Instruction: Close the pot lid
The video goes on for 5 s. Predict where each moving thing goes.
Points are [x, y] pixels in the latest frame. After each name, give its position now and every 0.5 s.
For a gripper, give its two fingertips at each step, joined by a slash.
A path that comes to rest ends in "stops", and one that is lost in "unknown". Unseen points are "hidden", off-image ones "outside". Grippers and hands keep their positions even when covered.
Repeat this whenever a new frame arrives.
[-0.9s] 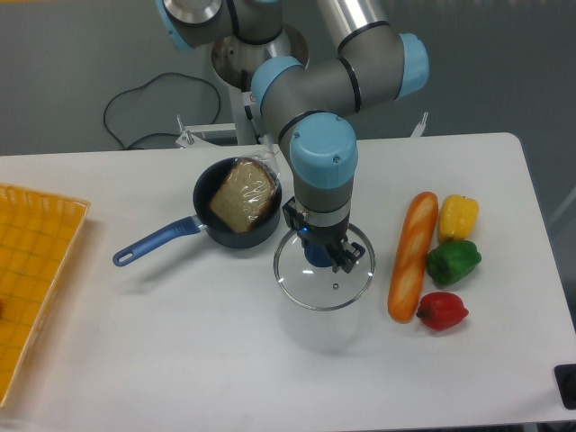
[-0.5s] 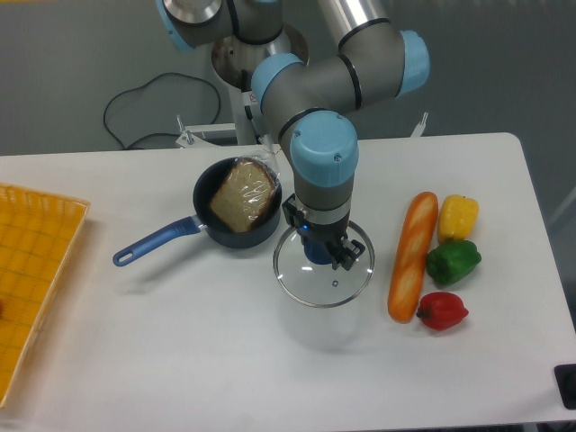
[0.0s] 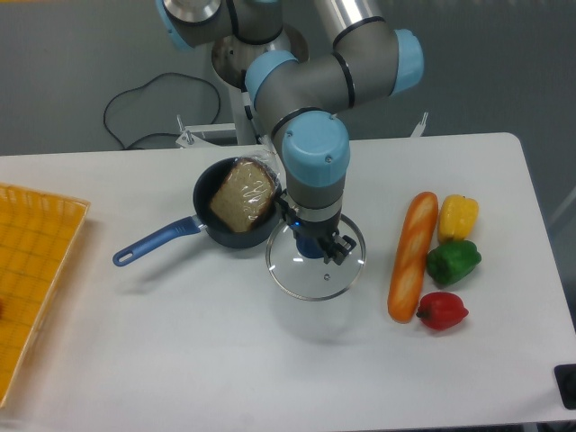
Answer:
glass pot lid with blue knob: [316, 256] [297, 236] [280, 213] [266, 199] [259, 187] [254, 180] [249, 178] [244, 180] [242, 182] [240, 184] [238, 185]
gripper: [324, 254]/[307, 240] [303, 233]/[287, 220] [284, 212]/[267, 201] [269, 199]/[252, 187] [262, 188]/[246, 177] [259, 182]/[243, 170] [251, 179]/[236, 168] [246, 181]/[230, 171] [246, 183]/[230, 173] [242, 186]/[226, 176] [241, 188]/[225, 178]

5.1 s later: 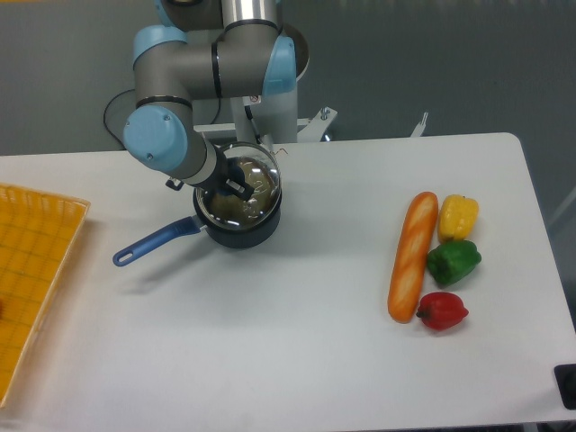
gripper: [241, 188]/[225, 178] [241, 188]/[225, 178] [244, 189]/[227, 178] [247, 191]/[229, 179] [248, 192]/[225, 177] [250, 193]/[224, 176] [253, 194]/[224, 175] [256, 195]/[220, 172] [256, 200]/[220, 177] [265, 208]/[224, 186] [302, 228]/[255, 211]

